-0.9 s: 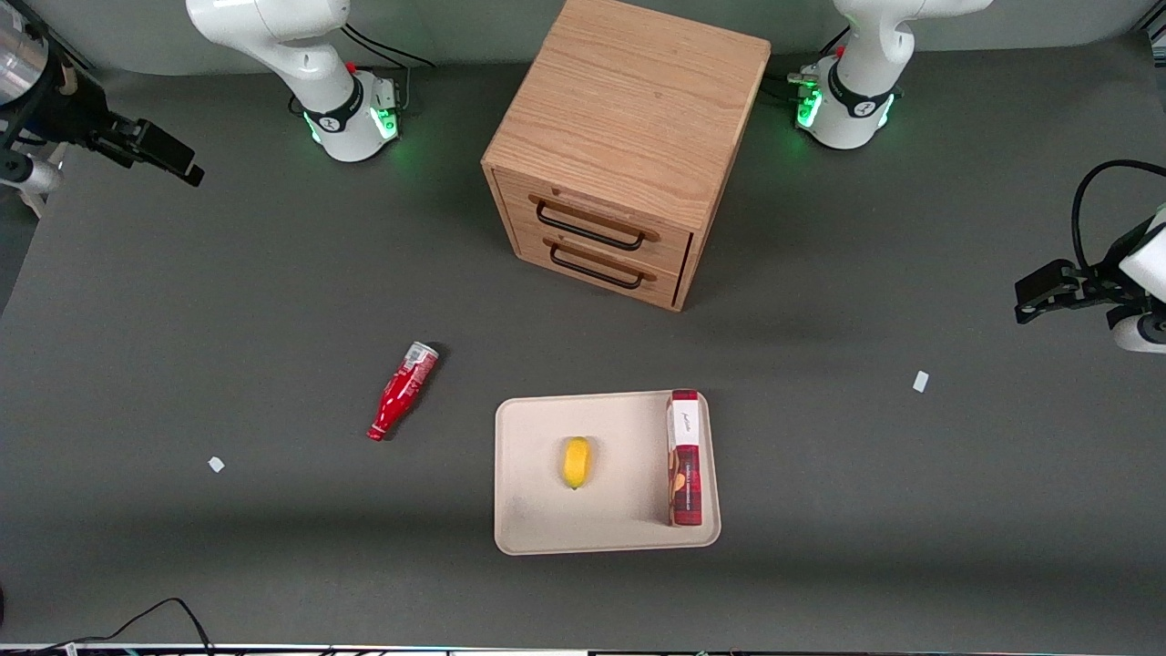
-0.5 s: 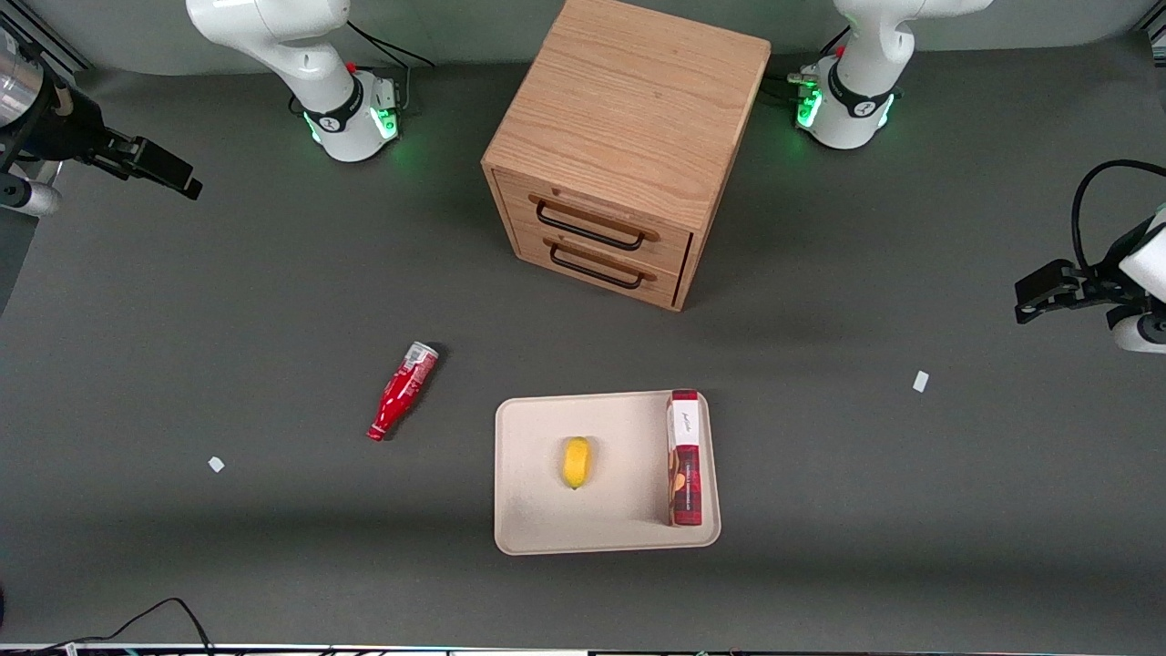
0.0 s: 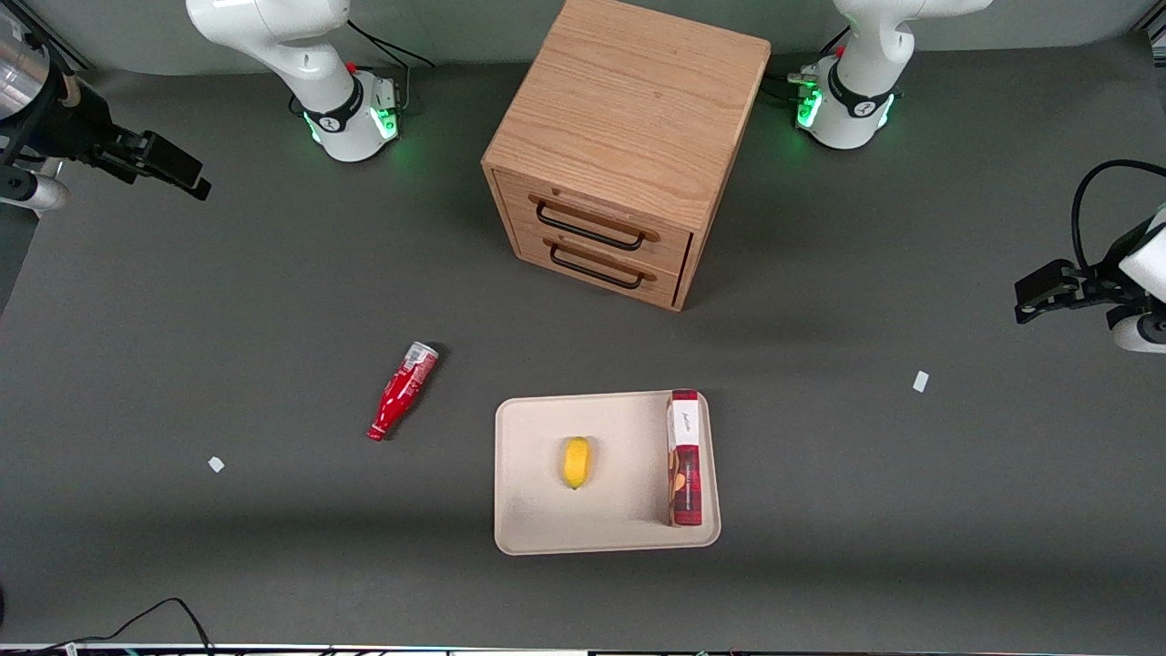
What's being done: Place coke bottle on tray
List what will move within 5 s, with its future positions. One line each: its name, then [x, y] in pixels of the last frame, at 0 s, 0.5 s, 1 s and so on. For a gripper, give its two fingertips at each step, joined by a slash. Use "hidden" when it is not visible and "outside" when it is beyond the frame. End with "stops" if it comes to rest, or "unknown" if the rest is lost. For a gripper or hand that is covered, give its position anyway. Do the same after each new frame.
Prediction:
red coke bottle: [404, 388] [404, 388] [405, 388] [406, 389] [408, 390] [377, 391] [405, 417] [502, 455] [517, 459] [528, 459] [527, 459]
gripper: [143, 181]/[208, 195] [284, 287]/[336, 316] [377, 357]/[413, 390] [397, 369]/[429, 399] [408, 375]/[427, 391] [362, 371]/[389, 385] [407, 397]/[440, 403] [497, 441]/[524, 444] [509, 445]/[536, 449] [497, 446]/[542, 453] [487, 453]/[534, 459]

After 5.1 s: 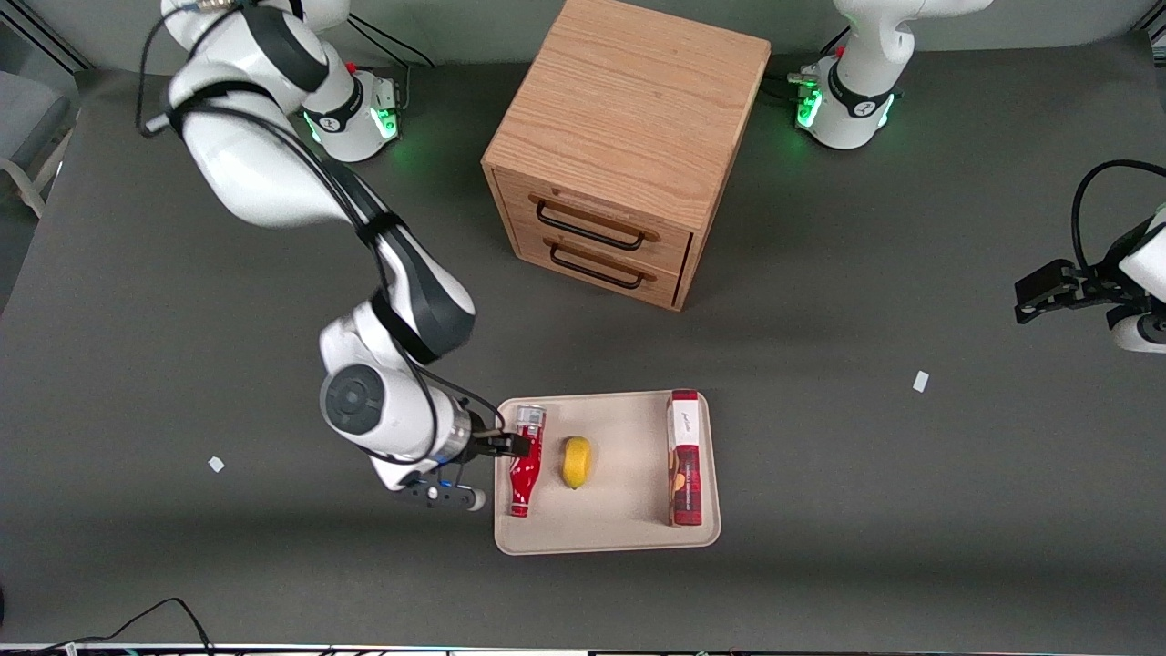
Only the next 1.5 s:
red coke bottle: [527, 459] [531, 459] [545, 461] [550, 461]
gripper: [473, 447]/[524, 453] [283, 337]/[350, 351] [145, 206]/[216, 228] [164, 188]/[225, 205]

